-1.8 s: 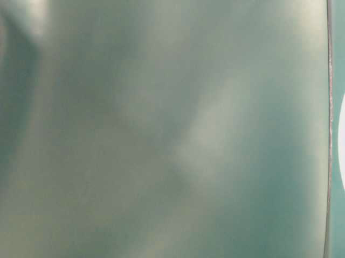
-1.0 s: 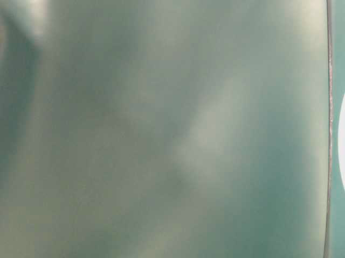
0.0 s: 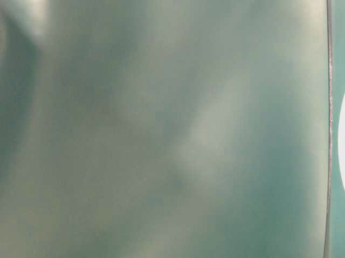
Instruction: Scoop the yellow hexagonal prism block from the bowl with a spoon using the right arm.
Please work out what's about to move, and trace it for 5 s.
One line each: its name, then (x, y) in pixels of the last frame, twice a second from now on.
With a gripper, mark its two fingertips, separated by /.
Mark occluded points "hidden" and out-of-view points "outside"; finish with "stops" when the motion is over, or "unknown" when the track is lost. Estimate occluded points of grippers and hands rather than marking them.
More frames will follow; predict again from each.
red plastic spoon: hidden (335, 31) (319, 40) (310, 54) (324, 64) (337, 63) (343, 64) (342, 75) (332, 121) (317, 104) (327, 85)
black robot gripper: outside (323, 3)/(328, 0) (302, 17)/(308, 11) (291, 40)/(296, 32) (309, 59)/(313, 52) (333, 66)/(335, 58) (344, 74)/(344, 66) (344, 88)/(344, 80) (320, 118)/(323, 111) (300, 100)/(302, 92) (315, 84)/(317, 77)

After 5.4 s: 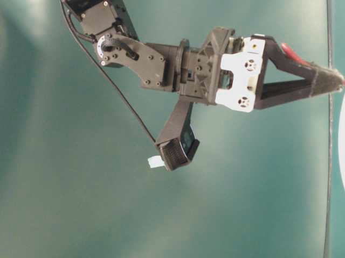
red plastic spoon: (342, 81) (342, 92) (342, 103) (342, 113) (342, 120) (341, 126) (308, 121) (280, 114) (257, 104) (244, 98) (245, 98)
yellow hexagonal prism block: hidden hidden hidden hidden hidden hidden hidden (281, 157) (256, 146) (243, 140) (244, 140)
black robot gripper: (341, 87)/(343, 79) (342, 100)/(344, 93) (344, 114)/(344, 106) (344, 128)/(344, 120) (341, 127)/(343, 119) (336, 126)/(340, 118) (300, 112)/(305, 105) (269, 100)/(276, 93) (246, 89)/(253, 82) (233, 83)/(241, 76) (233, 83)/(241, 76)

